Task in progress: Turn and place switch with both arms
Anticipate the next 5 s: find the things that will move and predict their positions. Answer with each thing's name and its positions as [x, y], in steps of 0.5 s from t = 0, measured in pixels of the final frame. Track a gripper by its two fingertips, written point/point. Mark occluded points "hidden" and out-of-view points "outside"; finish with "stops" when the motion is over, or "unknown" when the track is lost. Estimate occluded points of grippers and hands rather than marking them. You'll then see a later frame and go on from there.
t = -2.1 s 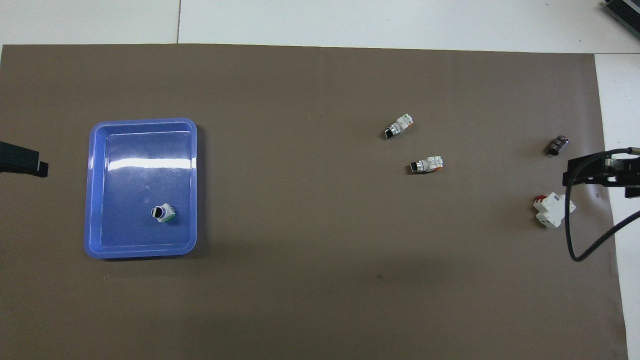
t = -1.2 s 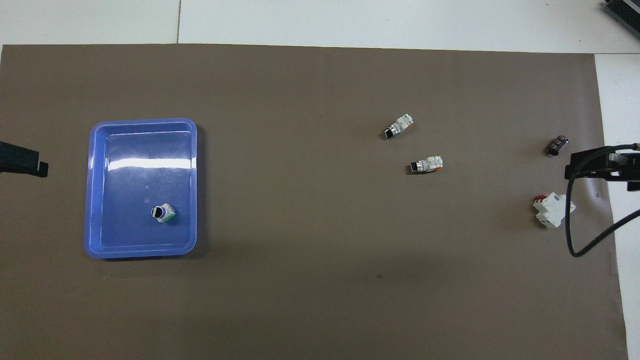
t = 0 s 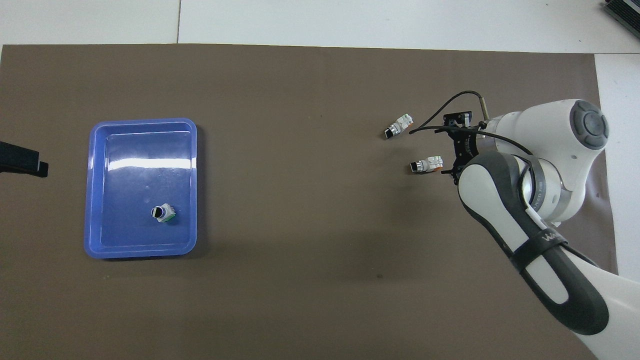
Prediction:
white rotary switch with black knob: [427, 165] [427, 165] [427, 165] [426, 166] [425, 168] [404, 166] [363, 172] [298, 168] [268, 167] [259, 167] [259, 167]
robot's left gripper: [41, 170]/outside [41, 170]/outside [41, 170]/outside [41, 170]/outside [41, 170]/outside [41, 170]/outside [41, 170]/outside [55, 185]/outside [117, 181]/[76, 180] [178, 155]/[146, 164] [227, 155]/[208, 163]
robot's right gripper: [446, 169]/[440, 132] [435, 184]/[427, 150] [440, 187]/[430, 154] [442, 188]/[432, 156] [438, 177]/[434, 166] [410, 176]/[406, 162] [353, 186]/[349, 169] [286, 180]/[287, 162] [265, 180]/[267, 163] stops

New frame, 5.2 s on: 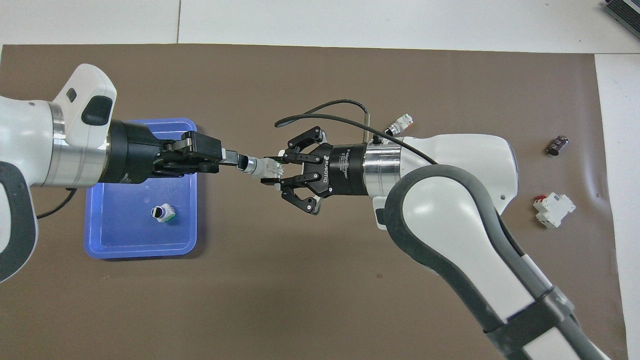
robot's left gripper: [233, 157]/[215, 165] [246, 163]/[232, 168] [244, 166]/[240, 167] [244, 166]/[240, 167] [245, 167]/[241, 168] [245, 167]/[241, 169] [249, 171]/[240, 175] [249, 169]/[242, 172] [247, 160]/[240, 163] stops

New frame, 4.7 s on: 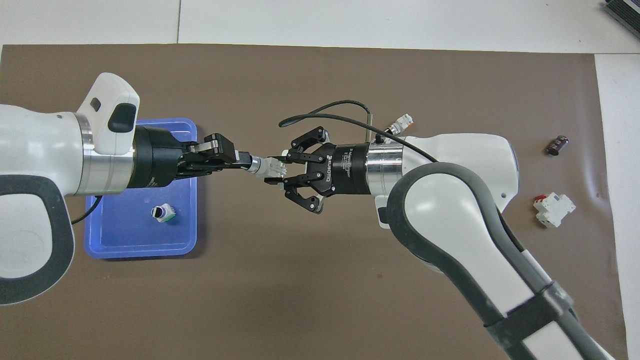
white rotary switch with black knob: [263, 166] [266, 164] [269, 162] [271, 162] [271, 163] [270, 164] [270, 164] [268, 163] [267, 162] [261, 160] [246, 155]
robot's left gripper: [247, 158]/[244, 160] [249, 156]/[245, 159] [252, 152]/[250, 158] [252, 154]/[252, 160] [251, 155]/[252, 161] [250, 157]/[252, 163] [249, 158]/[252, 163] [248, 157]/[251, 162] [246, 156]/[248, 161] [244, 153]/[247, 158] [232, 146]/[235, 151]
robot's right gripper: [269, 180]/[271, 162] [271, 177]/[273, 160] [275, 174]/[277, 157] [275, 176]/[278, 158] [275, 176]/[277, 159] [274, 177]/[276, 160] [274, 177]/[276, 160] [273, 177]/[275, 159] [272, 176]/[274, 158] [282, 202]/[281, 152] [336, 196]/[325, 139]

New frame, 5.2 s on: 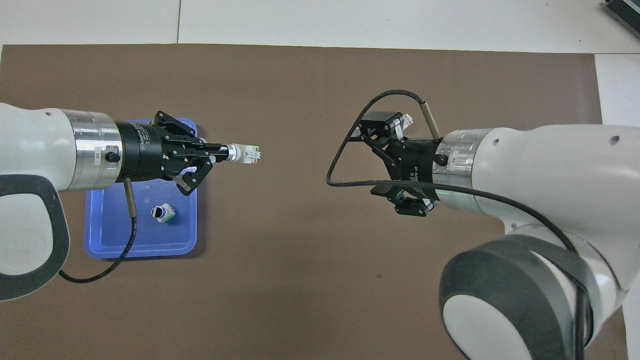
white rotary switch with black knob: [239, 153] [203, 177] [156, 184] [139, 195] [141, 209] stops
robot's left gripper: [224, 147]/[227, 152] [191, 166]/[193, 171] [146, 181]/[147, 185] [126, 191]/[126, 195] [126, 203]/[125, 207] [115, 197]/[115, 211] [99, 148]/[99, 189] [132, 148]/[104, 173] [96, 120]/[49, 128] [88, 126]/[29, 124] [80, 164]/[19, 159]
robot's right gripper: [377, 185]/[356, 137] [503, 160]/[462, 138] [597, 166]/[541, 152] [597, 171]/[540, 160] [612, 175]/[554, 167] [621, 178]/[563, 169] stops

